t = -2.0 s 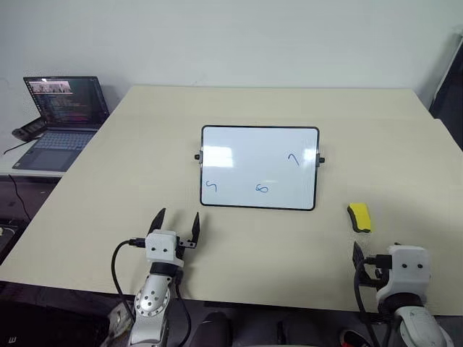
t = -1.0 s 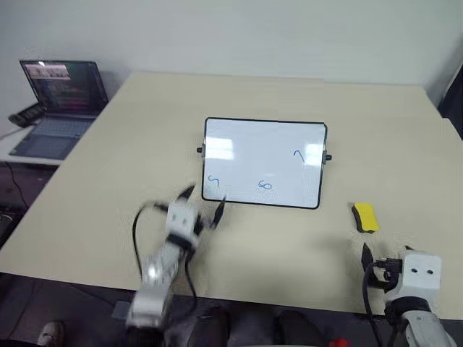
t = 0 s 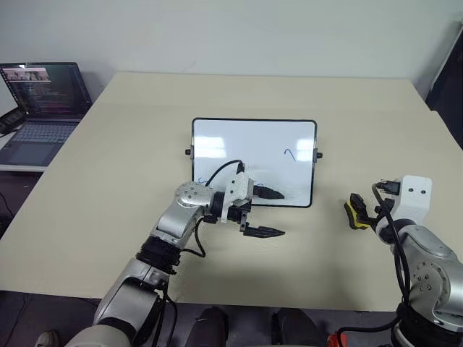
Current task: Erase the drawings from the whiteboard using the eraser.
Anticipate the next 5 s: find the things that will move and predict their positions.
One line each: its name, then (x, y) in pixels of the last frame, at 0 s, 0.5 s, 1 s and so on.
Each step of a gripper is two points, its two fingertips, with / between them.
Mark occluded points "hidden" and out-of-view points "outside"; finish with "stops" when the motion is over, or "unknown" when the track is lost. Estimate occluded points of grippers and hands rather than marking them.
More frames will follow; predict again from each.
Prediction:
yellow and black eraser: (356, 213) (356, 213) (356, 213) (359, 212) (347, 186) (336, 159) (306, 144) (290, 155) (299, 151) (306, 150) (310, 155)
left gripper: (284, 197)/(285, 233) (286, 201)/(287, 235) (287, 197)/(288, 231) (288, 194)/(289, 229) (274, 179)/(284, 210) (260, 164)/(279, 190) (256, 158)/(276, 182) (255, 152)/(276, 177) stops
right gripper: (352, 194)/(388, 192) (344, 203)/(379, 200) (340, 205)/(375, 201) (348, 204)/(365, 201) (337, 181)/(354, 177) (326, 157)/(342, 153) (298, 146)/(313, 139) (282, 159)/(296, 150) (292, 155)/(306, 147) (298, 153)/(312, 146) (302, 157)/(316, 150)

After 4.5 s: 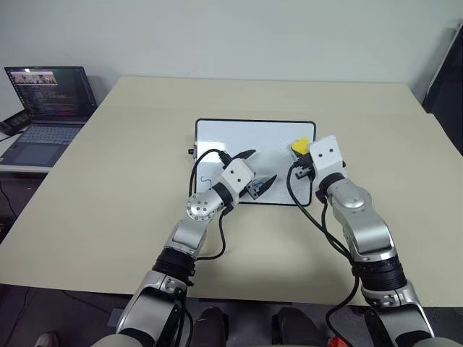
yellow and black eraser: (306, 150) (310, 155) (313, 160) (306, 170) (283, 172) (267, 174) (261, 181) (263, 178) (260, 171) (249, 168) (229, 165)
left gripper: (256, 150)/(277, 174) (255, 150)/(276, 175) (254, 151)/(275, 176) (247, 164)/(270, 187) (214, 200)/(242, 216) (218, 189)/(244, 206) (219, 184)/(245, 202) (221, 183)/(247, 201) (214, 187)/(242, 203) (196, 196)/(226, 207) (182, 197)/(214, 205)
right gripper: (298, 153)/(313, 146) (302, 158)/(316, 151) (305, 163)/(319, 155) (298, 174)/(312, 166) (276, 177)/(290, 166) (261, 179)/(272, 168) (256, 187)/(266, 176) (258, 183)/(268, 172) (255, 176)/(265, 165) (243, 173)/(252, 161) (224, 170)/(233, 158)

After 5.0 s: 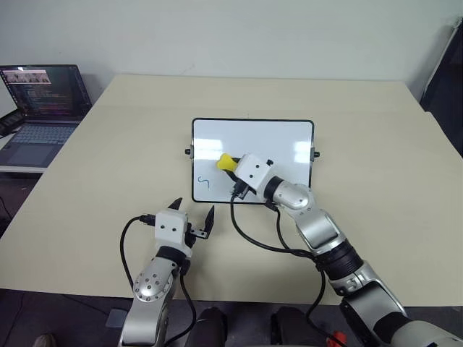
yellow and black eraser: (230, 165) (219, 165) (208, 165) (211, 189) (213, 190) (212, 177) (209, 184) (211, 175) (218, 155) (214, 163) (210, 170)
left gripper: (182, 197)/(214, 205) (180, 200)/(212, 207) (178, 202)/(210, 209) (180, 200)/(211, 207) (181, 198)/(213, 206) (183, 199)/(215, 206) (184, 200)/(217, 207) (185, 202)/(217, 209) stops
right gripper: (224, 170)/(234, 158) (214, 171)/(222, 158) (204, 171)/(211, 158) (209, 196)/(212, 182) (211, 197)/(215, 183) (209, 184)/(214, 171) (207, 191)/(210, 178) (209, 181)/(213, 169) (214, 161)/(221, 149) (211, 169)/(216, 156) (207, 176)/(212, 163)

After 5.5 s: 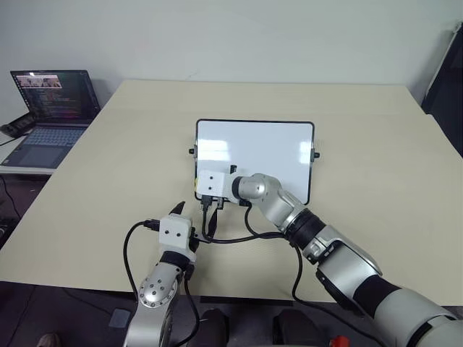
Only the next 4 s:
yellow and black eraser: (208, 185) (209, 181) (212, 177) (258, 163) (330, 154) (388, 188) (373, 203) (370, 203) (366, 203)
left gripper: (185, 202)/(217, 209) (185, 201)/(217, 209) (186, 200)/(218, 207) (190, 189)/(220, 199) (252, 160)/(273, 184) (292, 176)/(299, 211) (299, 187)/(302, 222) stops
right gripper: (206, 192)/(209, 179) (208, 188)/(211, 175) (210, 184)/(214, 171) (252, 168)/(262, 157) (323, 160)/(336, 148) (377, 184)/(396, 181) (362, 194)/(382, 193) (355, 196)/(383, 193) (349, 198)/(383, 192)

